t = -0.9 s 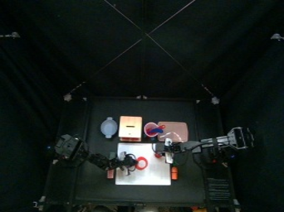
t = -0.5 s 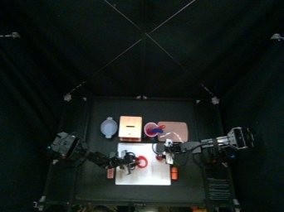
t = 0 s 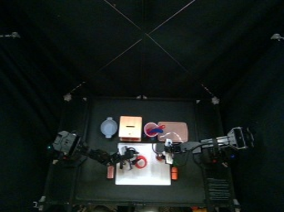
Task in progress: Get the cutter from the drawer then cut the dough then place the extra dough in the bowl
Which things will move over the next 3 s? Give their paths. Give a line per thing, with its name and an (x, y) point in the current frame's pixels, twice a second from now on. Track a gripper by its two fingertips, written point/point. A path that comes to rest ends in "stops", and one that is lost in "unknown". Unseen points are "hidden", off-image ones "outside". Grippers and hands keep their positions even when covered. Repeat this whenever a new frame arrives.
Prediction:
red dough ring: (141, 162) (140, 162) (140, 162) (140, 157) (135, 137) (123, 133) (111, 129)
robot's left gripper: (138, 149)/(140, 158) (139, 151)/(140, 160) (139, 153)/(140, 160) (143, 153)/(143, 159) (119, 124)/(121, 129) (104, 119)/(108, 123) (107, 120)/(112, 127)

